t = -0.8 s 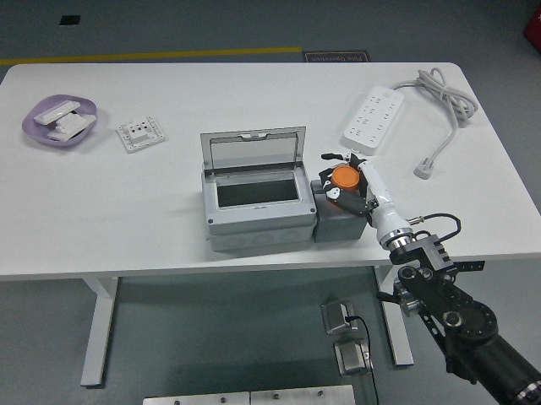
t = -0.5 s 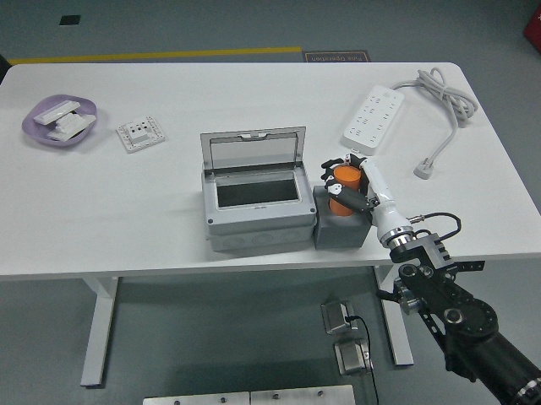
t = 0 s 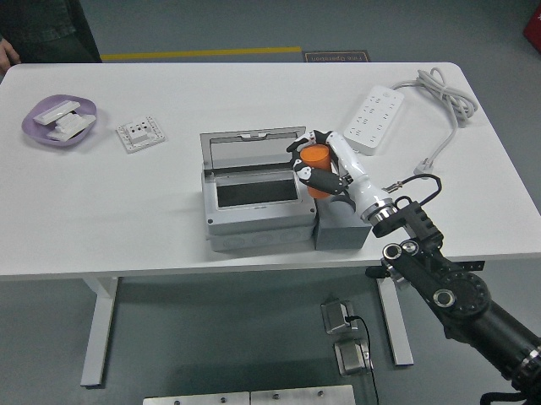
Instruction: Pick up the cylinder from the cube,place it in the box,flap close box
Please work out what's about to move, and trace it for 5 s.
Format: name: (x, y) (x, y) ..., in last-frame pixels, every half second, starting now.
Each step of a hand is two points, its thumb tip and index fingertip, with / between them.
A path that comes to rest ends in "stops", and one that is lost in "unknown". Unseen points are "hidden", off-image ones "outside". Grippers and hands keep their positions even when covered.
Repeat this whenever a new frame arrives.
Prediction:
orange cylinder: (318, 171) (245, 169) (243, 176) (241, 184) (242, 194) (252, 199) hidden hidden hidden hidden hidden
transparent hinged box lid: (254, 149) (254, 149) (254, 149) (254, 149) (254, 149) (254, 149) (254, 149) (254, 152) (254, 162) (255, 175) (256, 187)
white and black robot hand: (297, 165)/(287, 150) (223, 183)/(209, 172) (220, 188)/(201, 174) (217, 197)/(196, 170) (214, 215)/(195, 149) (212, 193)/(199, 117) (238, 136)/(240, 62) (252, 159)/(249, 95) (252, 185)/(238, 123) (251, 209)/(230, 149) (246, 226)/(231, 165)
human hand on the left: (19, 62)/(10, 73) (84, 62)/(76, 72) (133, 36)/(129, 43) (171, 17)/(171, 22) (168, 23)/(172, 32) (162, 26)/(169, 37) (160, 27)/(168, 38) (160, 26)/(168, 37) (162, 25)/(169, 35) (165, 23)/(171, 33) (166, 19)/(172, 30)
human hand on the right: outside (228, 11)/(232, 13) (238, 78)/(240, 91) (245, 130)/(247, 154) (242, 126)/(248, 153) (242, 122)/(248, 152) (243, 123)/(247, 159) (242, 121)/(247, 157) (242, 123)/(247, 156) (241, 126)/(247, 159) (241, 129)/(245, 161)

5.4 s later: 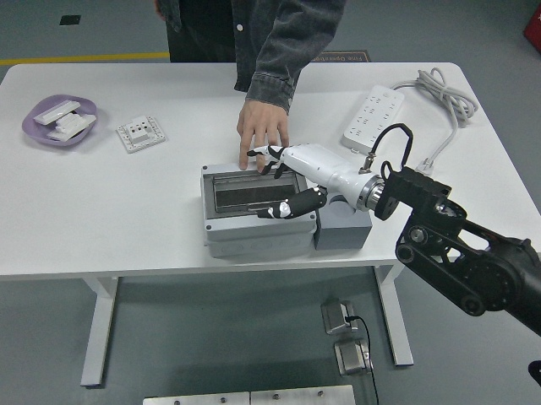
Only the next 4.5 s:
white and black robot hand: (258, 213)/(247, 154) (289, 165)/(293, 101) (350, 129)/(371, 74) (393, 138)/(410, 103) (416, 141)/(427, 115) (422, 138)/(432, 115) (425, 137)/(434, 114) stops
human hand on the right: (240, 137)/(243, 169) (221, 108)/(235, 132) outside outside outside outside outside outside outside outside

